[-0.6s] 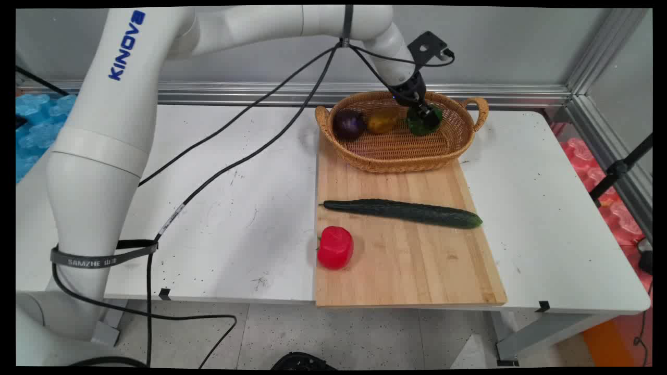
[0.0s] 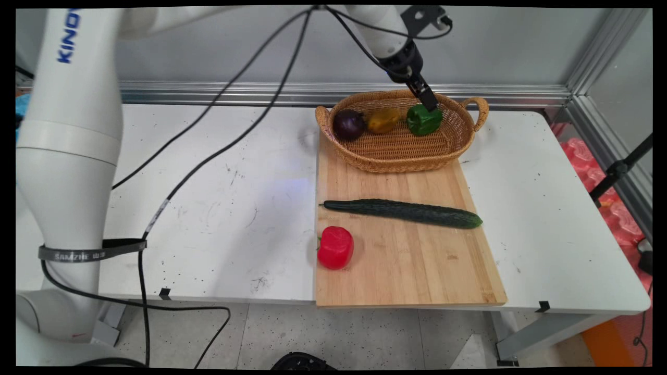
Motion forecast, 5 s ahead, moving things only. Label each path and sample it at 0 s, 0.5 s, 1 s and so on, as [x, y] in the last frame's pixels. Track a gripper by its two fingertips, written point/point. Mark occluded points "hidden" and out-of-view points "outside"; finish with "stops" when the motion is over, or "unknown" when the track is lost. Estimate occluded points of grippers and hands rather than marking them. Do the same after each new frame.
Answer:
long dark green cucumber: [403, 213] [403, 213] [403, 213] [403, 213] [403, 213] [403, 213] [404, 212] [406, 208] [407, 197] [406, 163] [398, 119]
black robot gripper: [434, 109]/[422, 96] [405, 126]/[399, 109] [377, 142]/[376, 122] [359, 164]/[362, 140] [376, 193]/[375, 168] [395, 218]/[392, 192] [407, 230]/[403, 203] [410, 225]/[408, 202] [413, 214]/[411, 194] [412, 180]/[410, 159] [411, 134]/[406, 115]

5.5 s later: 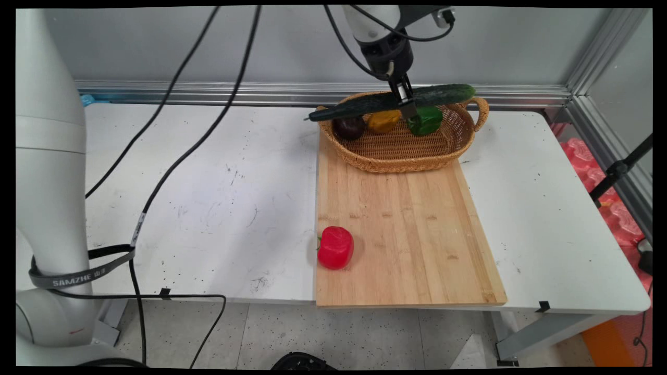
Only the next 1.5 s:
long dark green cucumber: [394, 101] [407, 114] [416, 130] [419, 136]
black robot gripper: [411, 116]/[405, 100] [421, 122]/[416, 109] [427, 137]/[421, 123] [425, 150]/[418, 128]

